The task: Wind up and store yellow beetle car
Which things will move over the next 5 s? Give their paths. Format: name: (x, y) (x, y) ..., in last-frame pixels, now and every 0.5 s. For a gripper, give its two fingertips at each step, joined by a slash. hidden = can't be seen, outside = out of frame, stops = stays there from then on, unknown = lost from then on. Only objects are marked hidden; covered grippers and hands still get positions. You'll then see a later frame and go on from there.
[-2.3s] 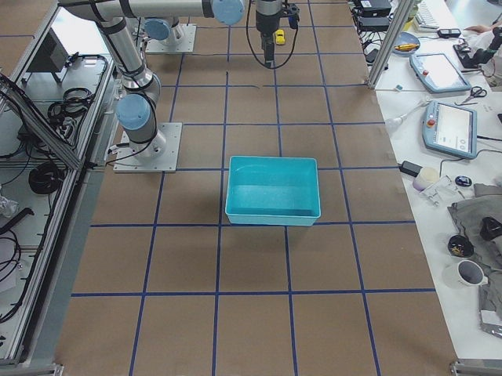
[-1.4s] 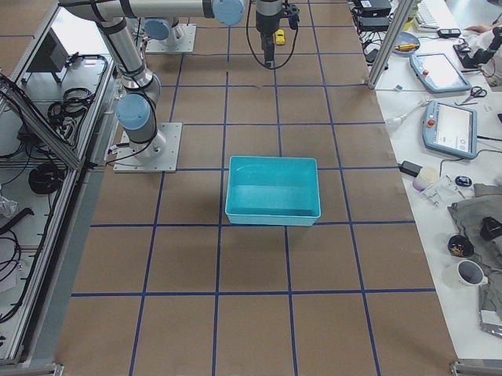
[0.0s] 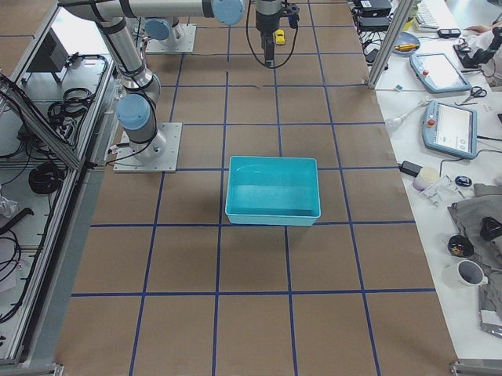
robot's left gripper: outside outside outside outside/(266, 1) (287, 13)/(271, 12) (292, 26)/(277, 22) (291, 29)/(275, 26) (289, 32)/(274, 30) stops

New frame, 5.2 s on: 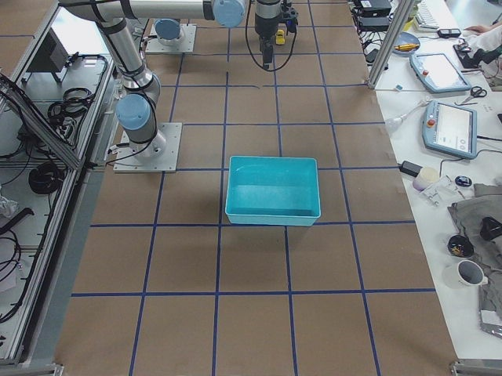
yellow beetle toy car: (280, 37) (280, 37) (280, 37) (280, 36) (280, 34) (280, 32) (280, 30) stops
robot's left gripper: (287, 35)/(275, 34) (286, 35)/(277, 34) (284, 34)/(278, 34) (284, 34)/(278, 34) (284, 31)/(277, 31) (283, 29)/(277, 28) (283, 27)/(276, 26) (282, 25)/(276, 25) (281, 22)/(275, 22) (280, 21)/(274, 20) (282, 19)/(271, 19)

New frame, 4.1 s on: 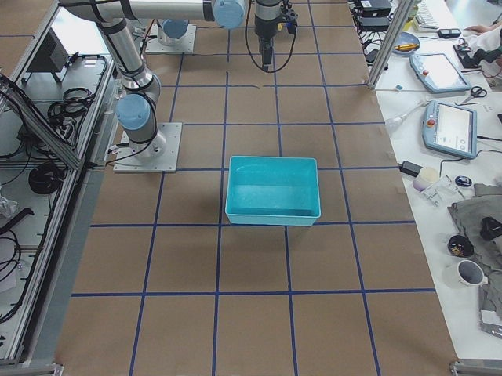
yellow beetle toy car: (278, 25) (278, 26) (278, 27) (278, 48) (277, 86) (278, 132) (279, 156) stops
robot's left gripper: (281, 22)/(275, 21) (280, 21)/(274, 20) (283, 19)/(271, 18) (284, 18)/(270, 17) (285, 16)/(270, 16) (286, 7)/(272, 11) outside outside outside stops
robot's right gripper: (262, 54)/(265, 70) (263, 54)/(265, 70) (263, 54)/(265, 70) (263, 54)/(265, 70) (263, 54)/(266, 71) (264, 54)/(266, 70) (263, 54)/(266, 70) (263, 62)/(268, 79) (268, 91)/(276, 107) (265, 115)/(280, 127) (261, 131)/(281, 138)

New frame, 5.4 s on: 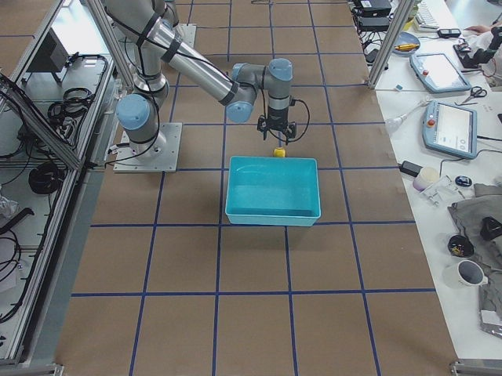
yellow beetle toy car: (279, 156) (279, 156) (280, 154) (281, 152) (282, 150) (285, 144) (288, 138) (284, 149) (278, 165) (273, 181) (273, 188)
robot's right gripper: (265, 140)/(286, 145) (267, 147)/(287, 152) (266, 151)/(286, 156) (269, 154)/(284, 158) (279, 147)/(288, 148) (285, 119)/(296, 120) (284, 125)/(296, 127) (278, 152)/(290, 154) (271, 171)/(283, 173) (267, 179)/(278, 181) (266, 182)/(277, 184)

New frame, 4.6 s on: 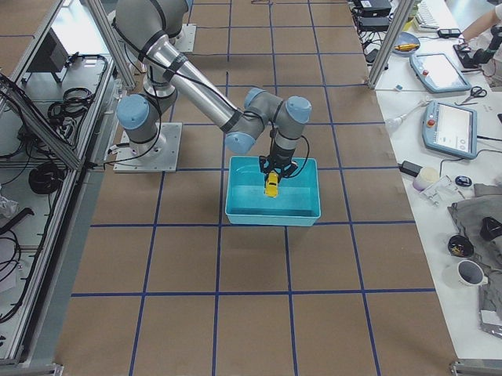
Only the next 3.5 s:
robot's right gripper: (266, 180)/(277, 182) (267, 182)/(278, 184) (266, 180)/(285, 183) (268, 165)/(292, 171) (264, 138)/(281, 151) (265, 104)/(269, 120) (264, 70)/(263, 86) (261, 61)/(260, 77)

